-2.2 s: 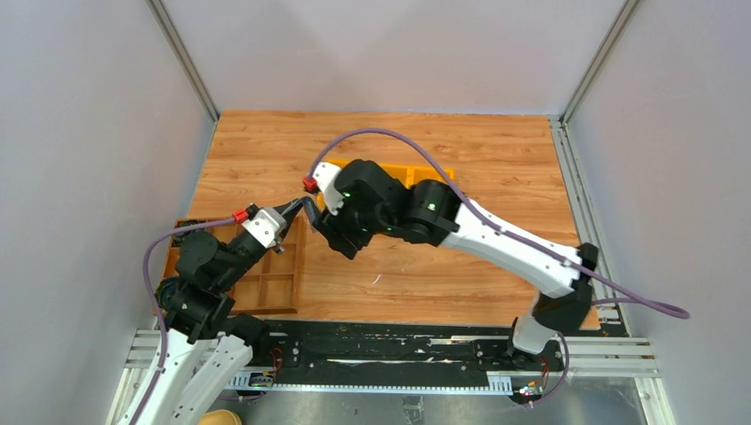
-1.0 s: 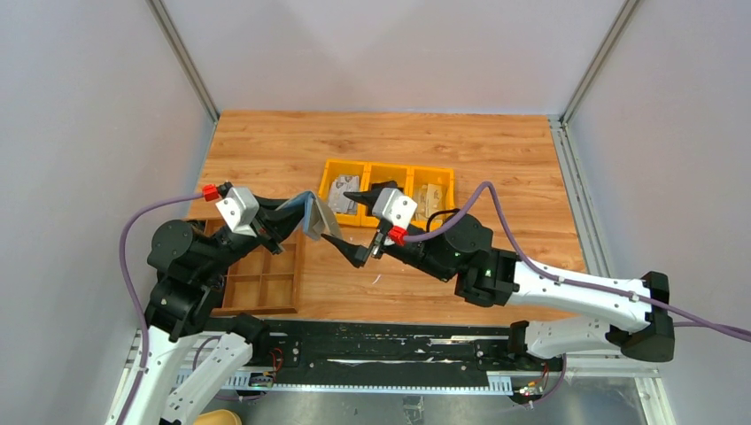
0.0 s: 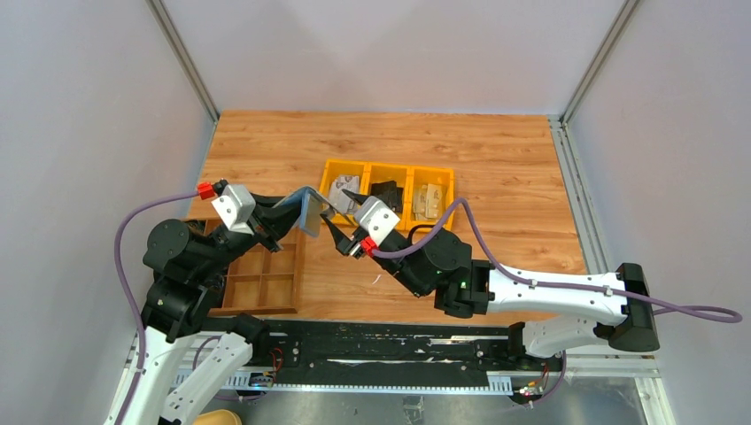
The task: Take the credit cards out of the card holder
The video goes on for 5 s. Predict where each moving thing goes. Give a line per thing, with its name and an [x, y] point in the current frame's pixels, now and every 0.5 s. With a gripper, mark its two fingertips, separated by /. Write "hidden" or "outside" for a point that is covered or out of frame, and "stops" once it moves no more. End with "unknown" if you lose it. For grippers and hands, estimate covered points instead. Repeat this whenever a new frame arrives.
grey-blue card holder: [311, 210] [312, 217] [314, 222] [312, 221] [320, 215] [336, 205] [337, 207] [334, 214] stops
gold credit card: hidden hidden hidden [315, 225] [319, 220] [328, 210] [329, 211] [326, 216] [325, 220] [327, 221] [331, 219]
robot's left gripper: [310, 197]/[311, 197] [314, 203]/[315, 204] [311, 198]/[326, 227] [317, 205]/[332, 244] [324, 221]/[328, 235] [327, 217]/[328, 219] [318, 207]/[319, 208] [320, 218]/[321, 218] [323, 219]/[324, 219] stops
robot's right gripper: [320, 213]/[340, 190] [321, 212]/[325, 207] [331, 209]/[332, 208] [334, 203]/[334, 202] [339, 208]/[340, 207] [347, 209]/[352, 198] [389, 158]/[397, 157] [327, 201]/[332, 199] [337, 220]/[343, 218] stops

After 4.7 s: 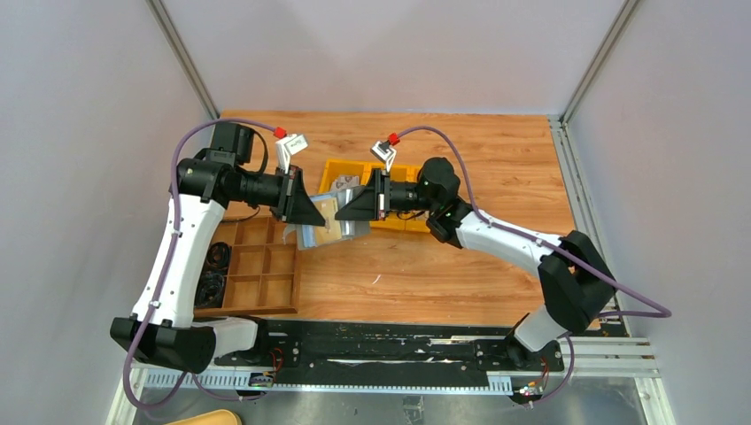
gold credit card: [327, 221] [333, 218] [339, 216] [341, 215] [339, 213] [398, 186] [429, 201] [428, 201] [428, 203] hidden hidden
robot's right gripper: [335, 216]/[335, 217] [344, 213]/[344, 213] [352, 210]/[352, 210] [353, 212]/[352, 212] [348, 210]/[348, 210] [406, 185]/[406, 185] [431, 203]/[431, 203] [433, 197]/[433, 197] [430, 184]/[443, 186] [377, 174]/[387, 166] [340, 219]/[356, 203]

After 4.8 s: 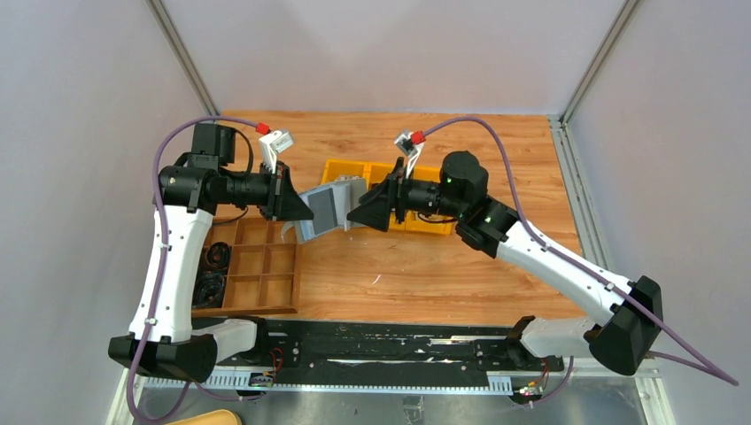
robot's right gripper: [348, 214]/[359, 199] [354, 208]/[380, 194] [345, 210]/[361, 197] [338, 210]/[341, 206] [336, 212]/[336, 212] [336, 211]/[337, 211] [340, 213]/[340, 213] [342, 215]/[342, 215] [342, 215]/[343, 215] [333, 222]/[336, 218] [317, 227]/[325, 218]

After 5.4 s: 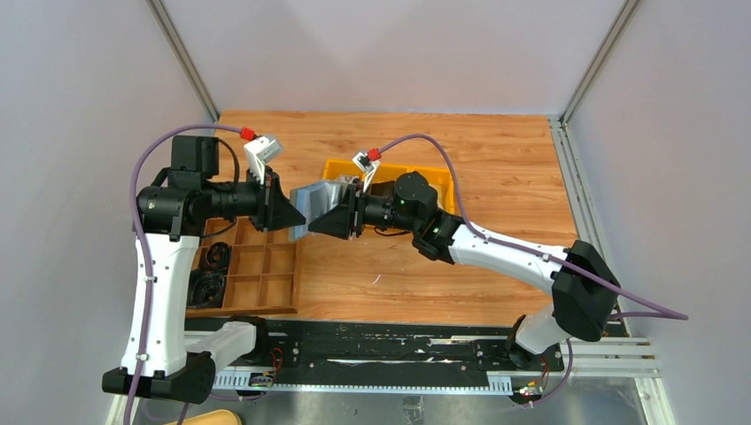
grey-blue card holder: [319, 208] [318, 203] [317, 199] [317, 200] [319, 203] [313, 204] [312, 204] [306, 197] [309, 210] [312, 218] [316, 214]
robot's left gripper: [305, 217]/[307, 218] [304, 215]/[305, 216] [292, 207]/[294, 208] [294, 209]/[295, 211] [301, 214]/[302, 215] [290, 206]/[296, 209] [303, 210]/[307, 214] [296, 206]/[297, 207] [303, 207]/[308, 210] [312, 214]/[313, 214] [310, 211]/[319, 221]
robot's right gripper: [310, 225]/[314, 220] [318, 229]/[323, 218] [328, 225]/[336, 215] [319, 213]/[328, 207] [323, 208]/[323, 208] [322, 214]/[323, 214] [320, 216]/[320, 216] [362, 187]/[370, 183] [314, 210]/[317, 206] [319, 214]/[320, 213] [321, 211]/[321, 211]

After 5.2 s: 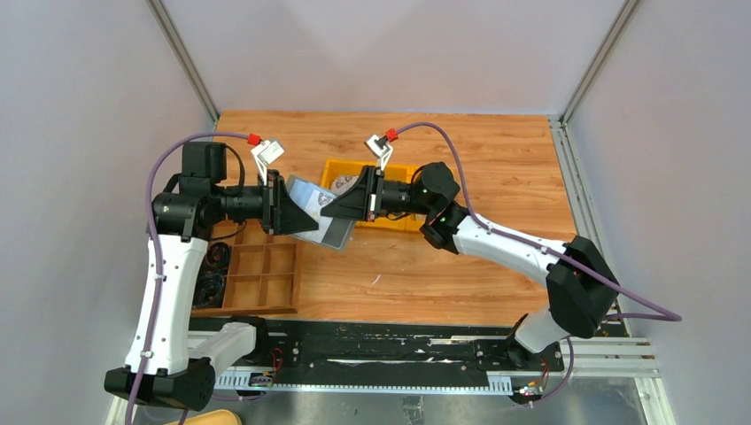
grey-blue card holder: [318, 212] [318, 211] [319, 208] [322, 208] [320, 200] [302, 186] [309, 194] [311, 197] [307, 192] [299, 164] [305, 160]
silver-white credit card: [317, 212] [319, 211] [321, 209] [327, 210] [341, 210] [370, 188] [348, 185] [346, 193] stops
robot's left gripper: [316, 220]/[319, 224] [318, 219]/[319, 220] [319, 216]/[319, 217] [319, 214]/[321, 215] [317, 206]/[317, 206] [294, 191]/[295, 192] [301, 201]/[302, 202] [302, 203]/[304, 204] [299, 199]/[300, 200] [295, 168]/[296, 168] [304, 162]/[305, 162]
robot's right gripper: [320, 211]/[320, 211] [323, 208]/[323, 208] [327, 209]/[326, 208] [334, 209]/[334, 209] [349, 213]/[349, 213] [379, 188]/[379, 188] [356, 180]/[356, 180] [345, 184]/[346, 183] [340, 166]/[356, 161] [358, 185]/[364, 179] [333, 182]/[334, 173]

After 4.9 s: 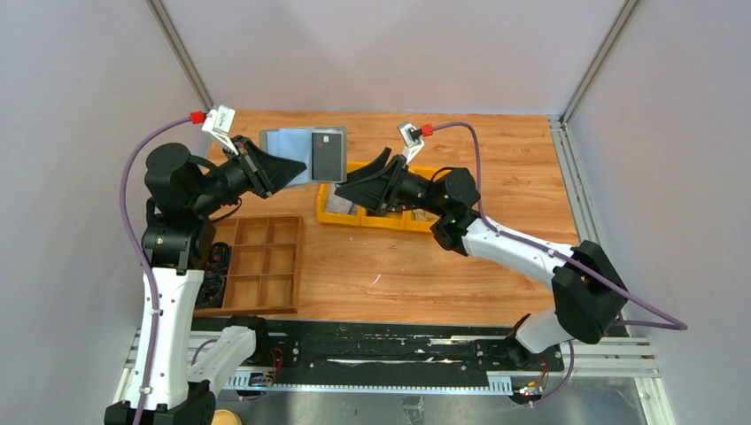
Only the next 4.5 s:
grey-blue card holder: [304, 155] [309, 181] [311, 218] [310, 253] [311, 241] [318, 234] [330, 243] [337, 245] [341, 241] [344, 236]
robot's left gripper: [303, 162]/[304, 162] [296, 167]/[313, 173] [294, 184]/[314, 216] [323, 231]/[325, 238] [321, 228]/[321, 229] [317, 212]/[325, 224] [318, 221]/[325, 239] [327, 239]/[328, 241] [328, 232]/[328, 232] [325, 224]/[329, 244]
robot's right gripper: [336, 188]/[336, 179] [327, 172]/[327, 172] [332, 211]/[332, 210] [329, 245]/[329, 245] [334, 238]/[332, 229] [331, 216]/[331, 216] [345, 224]/[345, 224] [335, 237]/[335, 237] [343, 232]/[342, 230] [345, 218]/[345, 218]

